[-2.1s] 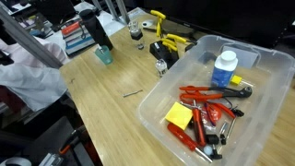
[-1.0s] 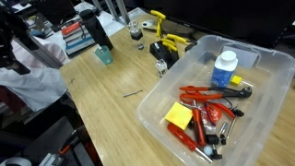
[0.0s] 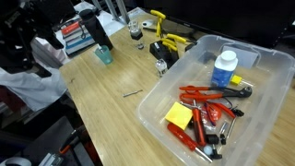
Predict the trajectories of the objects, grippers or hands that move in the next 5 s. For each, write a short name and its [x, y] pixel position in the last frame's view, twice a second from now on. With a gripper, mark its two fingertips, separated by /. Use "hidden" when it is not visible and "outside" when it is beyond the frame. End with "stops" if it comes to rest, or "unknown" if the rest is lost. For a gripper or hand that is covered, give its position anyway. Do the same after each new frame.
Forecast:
black robot gripper: [50, 75]/[62, 47] [93, 81]/[109, 49] [125, 87]/[143, 53] [140, 93]/[160, 60] [151, 99]/[172, 68] [152, 103]/[175, 76] [159, 115]/[182, 85] [164, 119]/[185, 89] [170, 122]/[188, 92] [175, 125]/[191, 95] [177, 126]/[193, 96]

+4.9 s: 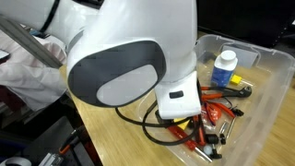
black robot gripper: [177, 126]/[192, 96] [180, 126]/[194, 97] [178, 126]/[193, 97] [176, 125]/[192, 97] [175, 125]/[190, 97] [173, 125]/[188, 99] stops

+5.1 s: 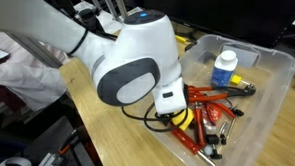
yellow sticky note pad: [182, 118] [184, 117] [185, 116] [185, 116] [187, 114] [189, 111] [190, 108] [191, 105] [191, 102] stops
black robot gripper: [174, 125]/[188, 101] [179, 119]/[187, 108] [181, 117]/[186, 110] [181, 117]/[187, 110] [183, 115]/[189, 108] [185, 112]/[190, 105] [186, 110]/[191, 102] [186, 106]/[191, 99] [187, 104]/[192, 97] stops

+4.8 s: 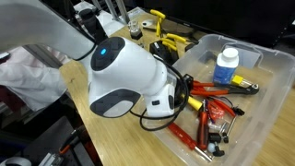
yellow sticky note pad: [191, 101] [191, 101] [191, 101] [191, 101] [191, 102] [193, 102] [197, 99] [194, 86] [173, 47] [133, 25] [120, 44]
black robot gripper: [187, 103]/[192, 96] [187, 103]/[192, 96] [187, 103]/[192, 96] [187, 103]/[192, 96] [187, 103]/[192, 96] [188, 103]/[193, 96] [191, 99]/[195, 92] [187, 86]/[191, 80] [165, 48]/[169, 40] [126, 27]/[129, 19] [114, 45]/[117, 39]

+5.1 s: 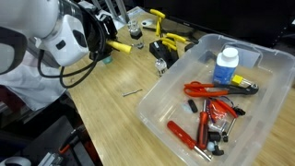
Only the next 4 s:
yellow sticky note pad: [119, 47] [124, 61] [132, 72] hidden hidden hidden hidden hidden [142, 60]
black robot gripper: [113, 48]/[116, 41] [119, 62]/[121, 56] [128, 74]/[130, 69] [134, 68]/[136, 63] [138, 64]/[140, 59] [135, 68]/[144, 53] [135, 70]/[145, 53] [127, 63]/[138, 45] [121, 58]/[132, 39]

